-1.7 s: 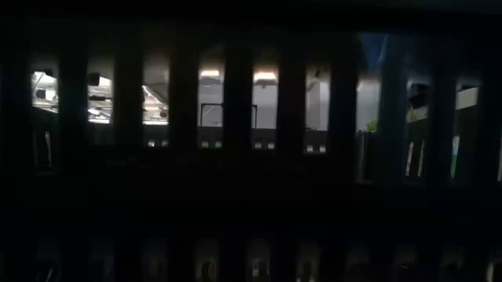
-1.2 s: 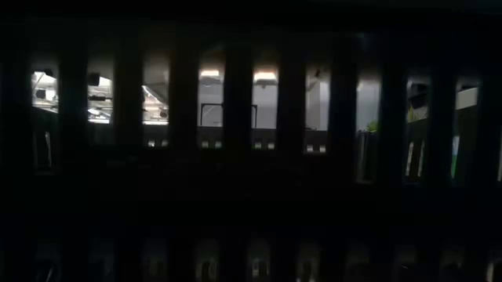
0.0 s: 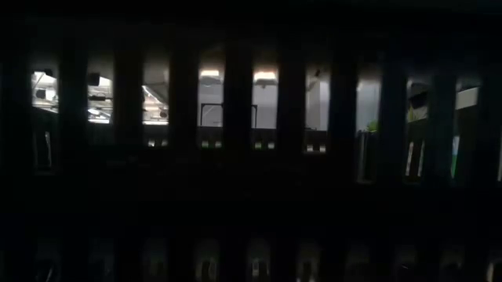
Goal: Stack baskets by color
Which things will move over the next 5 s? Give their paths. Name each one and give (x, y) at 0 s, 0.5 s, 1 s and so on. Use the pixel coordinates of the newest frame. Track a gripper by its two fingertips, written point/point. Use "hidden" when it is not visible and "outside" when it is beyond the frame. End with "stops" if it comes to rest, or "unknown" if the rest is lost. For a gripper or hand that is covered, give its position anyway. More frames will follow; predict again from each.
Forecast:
green plastic basket: (239, 168) hidden hidden hidden hidden hidden hidden hidden (329, 51) (386, 73) (431, 99)

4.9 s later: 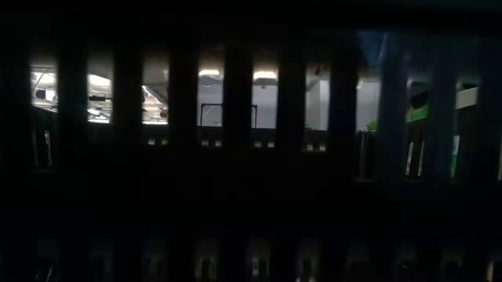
green plastic basket: (431, 90) (428, 137) (412, 145) (412, 163) stops

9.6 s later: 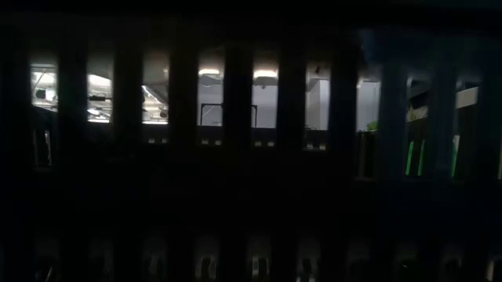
green plastic basket: (412, 163) (412, 163) (412, 163) (412, 163) (412, 163) (412, 163) (412, 163) (412, 163) (412, 163) (400, 161) (373, 157)
green plastic basket: hidden hidden hidden hidden hidden hidden (336, 82) (353, 105) (352, 107) (346, 121) (333, 145)
right gripper: outside outside outside outside (425, 129)/(433, 129) outside outside (312, 94)/(320, 92) (311, 94)/(318, 93) (297, 106)/(304, 104) (271, 127)/(279, 125)

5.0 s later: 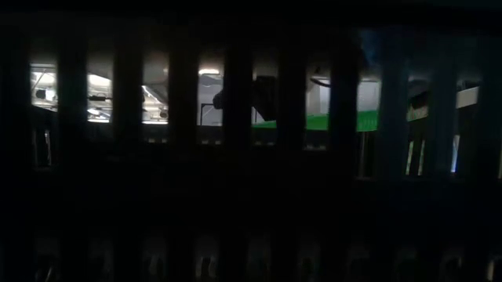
left gripper: outside outside outside outside outside outside outside outside (55, 136)/(79, 136) (61, 146)/(77, 146) (67, 141)/(74, 141)
right gripper: (271, 127)/(279, 125) (265, 121)/(289, 119) (278, 106)/(296, 104) outside outside outside outside outside outside outside outside

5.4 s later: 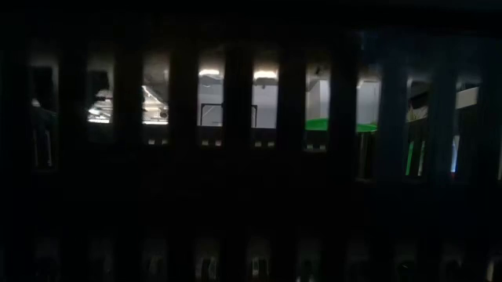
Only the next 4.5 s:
black plastic basket: hidden (127, 131) (152, 134) hidden hidden hidden hidden hidden hidden hidden
left gripper: (69, 128)/(75, 128) (148, 118)/(154, 118) (170, 125)/(177, 125) (174, 143)/(180, 143) (167, 144)/(188, 144) outside outside outside outside outside

